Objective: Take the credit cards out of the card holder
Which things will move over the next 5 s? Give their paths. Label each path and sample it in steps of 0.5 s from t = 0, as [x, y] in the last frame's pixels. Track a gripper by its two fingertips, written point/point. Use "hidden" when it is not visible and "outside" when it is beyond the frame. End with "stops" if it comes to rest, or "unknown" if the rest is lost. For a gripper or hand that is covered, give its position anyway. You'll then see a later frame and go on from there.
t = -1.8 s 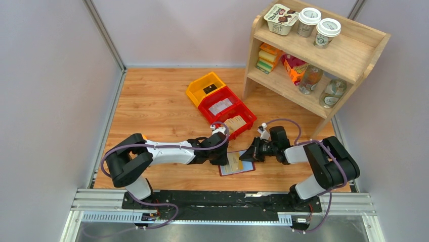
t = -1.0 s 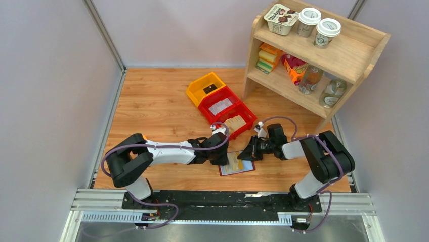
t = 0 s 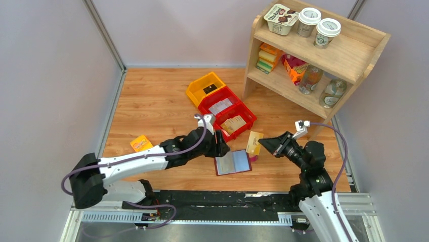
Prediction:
gold credit card: [254, 143] [255, 136] [252, 137] [242, 143] [231, 149] [230, 154] [229, 159] [228, 142] [232, 122] [229, 126] [229, 125]
robot's left gripper: [220, 148]/[229, 149] [232, 143]/[239, 143] [248, 140]/[251, 140] [246, 143]/[246, 143] [225, 149]/[225, 149] [225, 156]/[225, 156] [224, 160]/[224, 160] [186, 123]/[200, 134] [151, 131]/[169, 131] [151, 125]/[169, 126] [160, 125]/[176, 129]
robot's right gripper: [259, 140]/[259, 140] [261, 134]/[261, 134] [257, 135]/[257, 135] [255, 135]/[259, 136] [248, 134]/[262, 131] [239, 154]/[244, 142] [231, 156]/[231, 156] [231, 142]/[231, 142] [235, 117]/[235, 117] [229, 121]/[229, 121] [228, 120]/[236, 120]

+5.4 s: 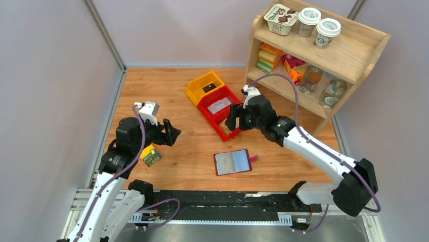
robot's left gripper: [165, 127]/[180, 130] [174, 141]/[186, 142] [183, 150]/[195, 150] [184, 152]/[196, 152] [200, 159]/[209, 160] [214, 165]/[218, 166] [217, 166]/[220, 166] [214, 163]/[218, 163] [216, 166]/[216, 166] stops
robot's right gripper: [226, 123]/[241, 120] [220, 160]/[236, 154] [220, 166]/[236, 160] [217, 167]/[227, 162] [229, 162]/[234, 160] [231, 161]/[236, 160] [241, 152]/[248, 152] [226, 154]/[231, 153] [225, 158]/[229, 158] [225, 159]/[226, 159] [223, 157]/[224, 157]

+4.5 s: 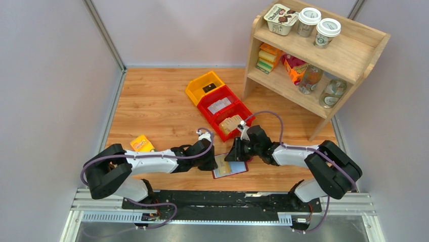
gold credit card: [224, 165] [224, 165] [226, 164] [227, 164] [227, 164] [227, 164] [228, 164] [231, 164] [231, 164] [241, 151] [243, 143]
robot's left gripper: [217, 166]/[217, 166] [218, 167]/[218, 167] [219, 167]/[219, 167] [220, 167]/[220, 167] [220, 167]/[220, 167] [220, 167]/[220, 167] [220, 167]/[220, 167] [220, 167]/[220, 167] [220, 167]/[220, 167] [214, 164]/[215, 164] [215, 143]/[225, 143]
robot's right gripper: [225, 159]/[226, 159] [223, 157]/[224, 157] [225, 157]/[225, 157] [230, 156]/[230, 156] [228, 156]/[230, 157] [226, 158]/[228, 158] [230, 159]/[230, 159] [234, 161]/[235, 161] [233, 160]/[233, 160] [243, 149]/[243, 149] [246, 141]/[246, 141]

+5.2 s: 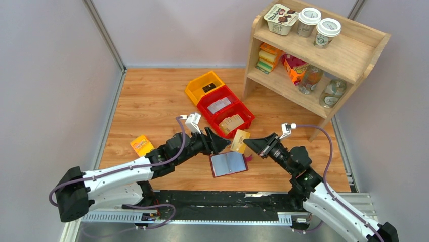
gold credit card: [240, 141] [236, 141] [232, 140] [227, 148] [225, 155] [227, 148] [229, 129] [225, 123] stops
robot's left gripper: [222, 140]/[230, 141] [231, 141]/[237, 141] [229, 143]/[229, 143] [219, 149]/[219, 149] [221, 157]/[221, 157] [206, 137]/[213, 148] [160, 125]/[176, 129] [153, 125]/[169, 128] [155, 126]/[171, 129] [167, 131]/[181, 133] [176, 151]/[189, 151]
robot's right gripper: [244, 140]/[244, 140] [242, 138]/[242, 138] [241, 139]/[244, 140] [240, 146]/[249, 134] [231, 154]/[233, 146] [231, 150]/[231, 150] [233, 127]/[233, 127] [228, 120]/[228, 120] [226, 118]/[233, 120] [223, 121]/[237, 120] [213, 163]/[229, 155]

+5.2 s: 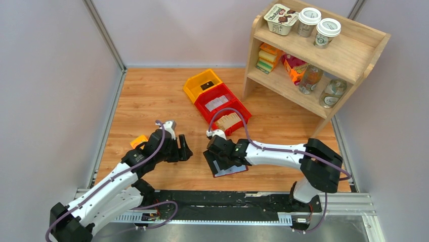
robot's left gripper: [179, 154]/[192, 153] [185, 156]/[198, 155] [190, 158]/[203, 158] [211, 158]/[217, 158] [214, 166]/[217, 167] [214, 166]/[217, 166] [214, 166]/[217, 166] [212, 166]/[214, 167] stops
robot's right gripper: [214, 169]/[229, 161] [216, 170]/[230, 163] [223, 165]/[228, 163] [226, 163]/[227, 163] [229, 162]/[230, 161] [244, 152]/[249, 152] [228, 154]/[232, 154] [221, 163]/[225, 163] [220, 164]/[221, 164] stops

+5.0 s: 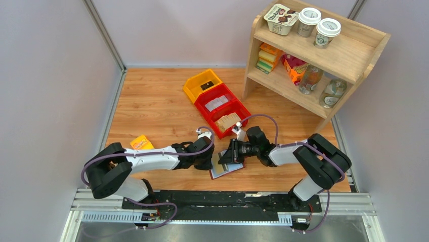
gold card with black stripe: [220, 163] [227, 161] [235, 155] [240, 152] [241, 149] [237, 145] [232, 140] [227, 135] stops
robot's left gripper: [211, 167]/[211, 167] [211, 167]/[211, 167] [208, 165]/[209, 165] [215, 148]/[226, 155] [229, 146]/[239, 162] [239, 146]/[245, 159] [242, 148]/[242, 148] [227, 138]/[227, 138] [221, 144]/[221, 144] [227, 147]/[227, 147] [223, 140]/[224, 141]
robot's right gripper: [218, 161]/[219, 162] [227, 159]/[227, 159] [235, 155]/[235, 155] [240, 151]/[240, 151] [241, 149]/[241, 149] [243, 148]/[243, 148] [243, 146]/[244, 148] [241, 137]/[250, 136] [240, 148]/[246, 135] [234, 145]/[236, 138] [232, 140]/[232, 140]

